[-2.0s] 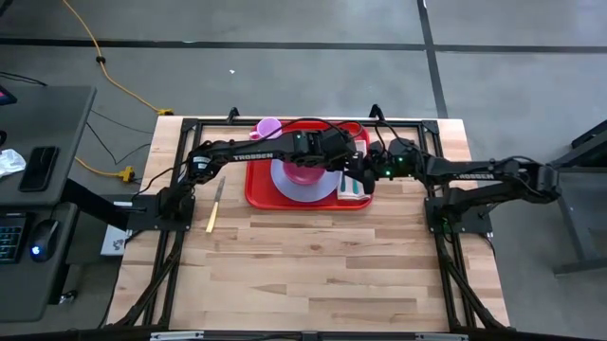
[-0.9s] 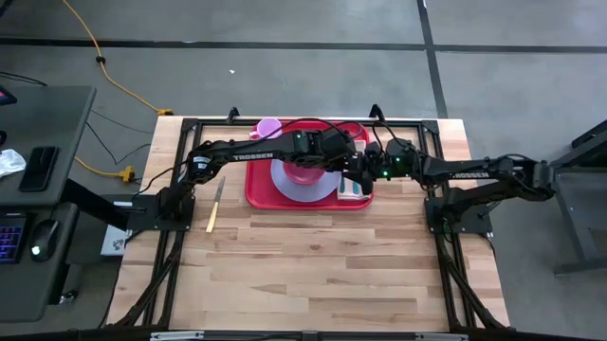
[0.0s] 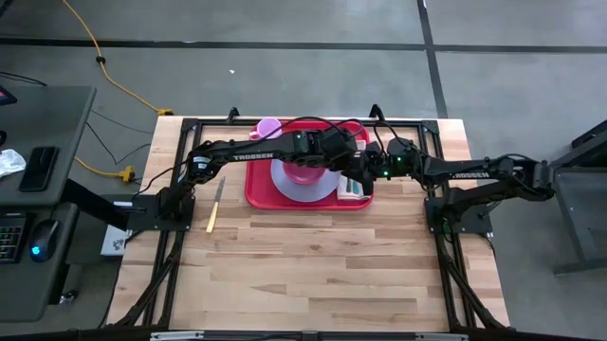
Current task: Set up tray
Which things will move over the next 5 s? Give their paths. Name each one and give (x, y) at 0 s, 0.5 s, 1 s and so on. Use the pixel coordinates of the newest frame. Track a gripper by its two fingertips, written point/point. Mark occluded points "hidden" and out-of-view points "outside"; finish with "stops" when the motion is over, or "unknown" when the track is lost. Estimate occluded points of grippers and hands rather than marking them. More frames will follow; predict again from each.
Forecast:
spoon with teal handle: (349, 161) (348, 159) (350, 158) (351, 156) (354, 154) (353, 150) (350, 148) (351, 153) (354, 163) (353, 166) (347, 166)
robot's left gripper: (348, 161)/(348, 161) (348, 161)/(348, 161) (346, 160)/(349, 160) (341, 157)/(348, 158) (349, 149)/(359, 150) (346, 140)/(356, 141) (320, 130)/(329, 133) (274, 130)/(284, 136) (270, 126)/(279, 133) (263, 122)/(271, 129) (250, 120)/(259, 127)
robot's right gripper: (341, 173)/(342, 169) (342, 169)/(342, 169) (344, 167)/(344, 167) (345, 165)/(345, 165) (348, 161)/(348, 161) (353, 149)/(353, 149) (353, 145)/(353, 145) (349, 153)/(349, 153) (351, 164)/(351, 164) (351, 165)/(351, 165) (341, 166)/(341, 166)

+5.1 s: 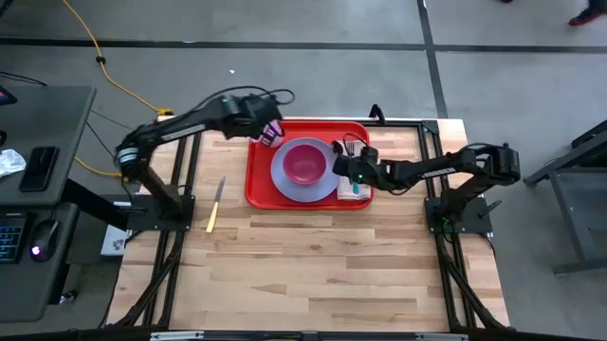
robot's left gripper: (246, 119)/(256, 125) (240, 125)/(250, 130) (245, 131)/(254, 138) (242, 129)/(251, 136) (242, 129)/(251, 136) (242, 129)/(251, 136) (242, 129)/(251, 136) (243, 129)/(251, 136) (243, 129)/(251, 136) (242, 129)/(251, 136) (235, 134)/(243, 142)
robot's right gripper: (342, 165)/(342, 165) (345, 161)/(345, 161) (346, 160)/(346, 160) (341, 165)/(341, 165) (341, 160)/(341, 160) (344, 164)/(344, 164) (343, 167)/(343, 167) (343, 169)/(343, 169) (343, 168)/(347, 170) (340, 162)/(343, 164) (351, 152)/(354, 152)

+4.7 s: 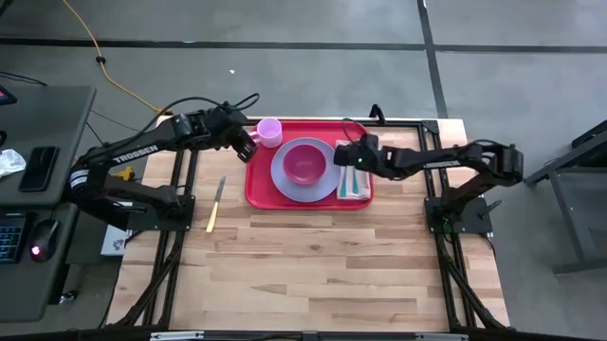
robot's left gripper: (241, 128)/(249, 136) (234, 142)/(242, 148) (236, 146)/(244, 151) (235, 146)/(244, 151) (235, 146)/(244, 150) (235, 146)/(244, 150) (235, 146)/(244, 151) (235, 146)/(244, 151) (229, 151)/(238, 156) (230, 157)/(238, 163) (227, 184)/(236, 189)
robot's right gripper: (343, 154)/(347, 155) (353, 157)/(356, 156) (350, 153)/(353, 152) (347, 153)/(351, 152) (347, 152)/(351, 151) (348, 152)/(351, 151) (345, 154)/(348, 154) (341, 152)/(344, 151) (341, 144)/(343, 143) (355, 126)/(358, 124) (383, 125)/(384, 123)

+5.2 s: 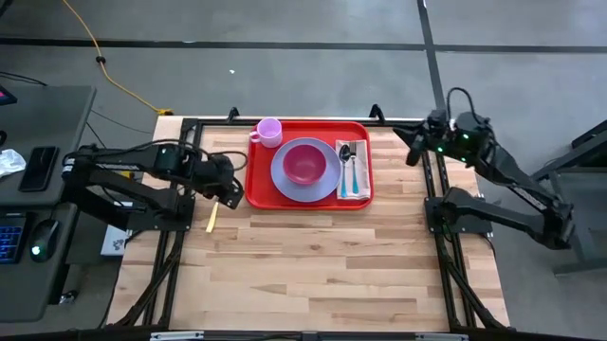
knife with yellow handle: (215, 205) (215, 205) (215, 205) (215, 205) (215, 205) (216, 205) (218, 205) (220, 207) (223, 209) (232, 210) (240, 209)
robot's left gripper: (227, 191)/(236, 196) (230, 205)/(239, 210) (226, 208)/(235, 213) (208, 211)/(219, 214) (209, 215)/(220, 217) (208, 213)/(219, 214) (210, 215)/(221, 216) (214, 218)/(220, 218) (219, 222)/(222, 222) (228, 224)/(231, 224) (222, 223)/(225, 223)
robot's right gripper: (393, 128)/(395, 126) (409, 140)/(411, 137) (399, 146)/(400, 145) (392, 152)/(393, 151) stops

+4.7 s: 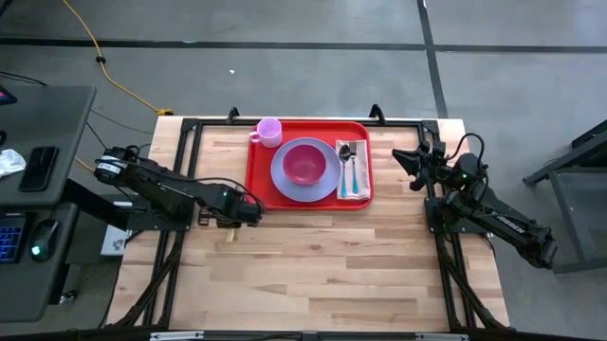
knife with yellow handle: (235, 210) (244, 209) (253, 207) (266, 208) (300, 216) (331, 206) (348, 190) (352, 185) (356, 180) stops
robot's left gripper: (231, 224)/(234, 224) (223, 224)/(226, 224) (237, 214)/(241, 214) (262, 223)/(265, 223) (296, 236)/(299, 236) (331, 219)/(334, 219) (351, 196)/(354, 196) (358, 195)/(361, 195) (358, 192)/(361, 192) stops
robot's right gripper: (393, 152)/(393, 151) (393, 152)/(393, 151) (392, 156)/(392, 155) (392, 156)/(392, 155) (389, 163)/(389, 162) (390, 174)/(389, 173) (390, 180)/(388, 177) (379, 181)/(372, 175) (365, 185)/(358, 179) (357, 184)/(350, 177) (353, 180)/(349, 176)

